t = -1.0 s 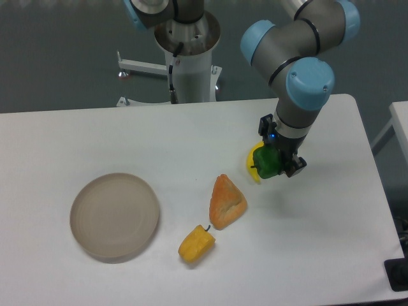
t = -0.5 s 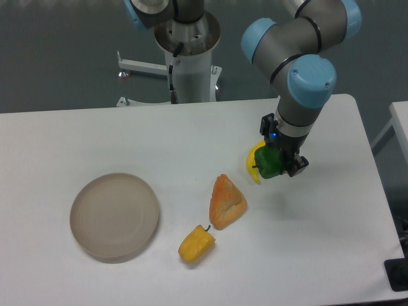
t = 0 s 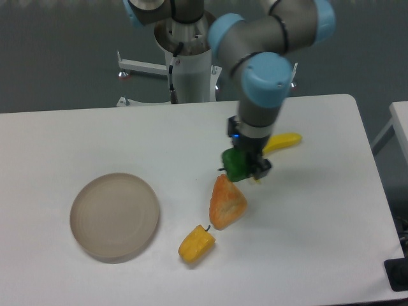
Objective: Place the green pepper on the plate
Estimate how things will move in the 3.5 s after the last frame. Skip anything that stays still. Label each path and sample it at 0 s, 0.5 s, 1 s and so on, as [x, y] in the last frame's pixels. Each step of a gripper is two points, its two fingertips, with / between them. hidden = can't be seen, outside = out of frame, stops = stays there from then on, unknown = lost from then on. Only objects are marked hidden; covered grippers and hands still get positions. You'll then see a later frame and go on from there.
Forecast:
green bell pepper: [236, 164] [153, 175] [119, 200] [112, 210] [114, 210] [118, 209] [121, 208] [122, 208]
gripper: [250, 173]/[241, 159] [169, 180]/[160, 166] [126, 209]/[117, 195] [129, 218]/[115, 196] [127, 218]/[110, 189] [204, 203]/[181, 179] [262, 179]/[240, 152] [284, 177]/[263, 149]

